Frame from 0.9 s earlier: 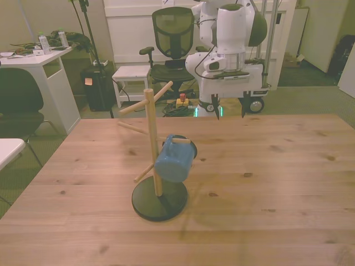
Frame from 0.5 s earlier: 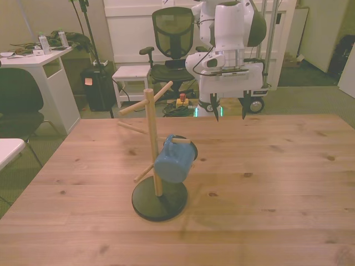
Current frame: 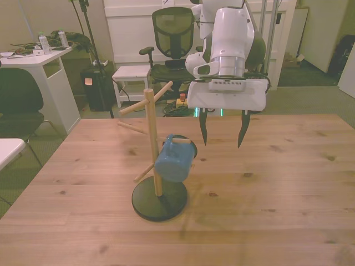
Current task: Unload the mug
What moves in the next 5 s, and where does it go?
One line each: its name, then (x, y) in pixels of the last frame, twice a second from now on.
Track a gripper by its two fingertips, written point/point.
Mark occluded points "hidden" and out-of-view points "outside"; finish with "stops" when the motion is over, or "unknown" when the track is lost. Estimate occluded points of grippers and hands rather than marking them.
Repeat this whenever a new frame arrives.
blue enamel mug: (176, 158) (176, 158) (175, 160) (175, 159) (176, 157) (176, 158) (176, 160) (177, 157) (180, 151) (191, 148) (215, 152)
gripper: (209, 139)/(238, 141) (209, 150)/(241, 153) (195, 146)/(227, 152) (172, 158)/(204, 169) (169, 162)/(200, 175) (177, 165)/(200, 174) (186, 166)/(197, 170) (193, 166)/(193, 166) (195, 159)/(195, 159) (208, 154)/(208, 154) (231, 158)/(231, 158)

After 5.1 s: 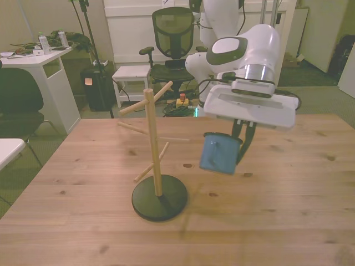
blue enamel mug: (221, 153) (268, 153) (263, 139) (231, 133) (214, 140) (209, 146) (208, 149) stops
gripper: (241, 160)/(241, 160) (293, 157)/(293, 157) (281, 130)/(281, 130) (241, 129)/(241, 129) (226, 141)/(226, 141) (222, 148)/(222, 148) (220, 151)/(220, 151) (220, 152)/(220, 152) (219, 150)/(223, 150) (212, 127)/(225, 127) (235, 109)/(258, 107)

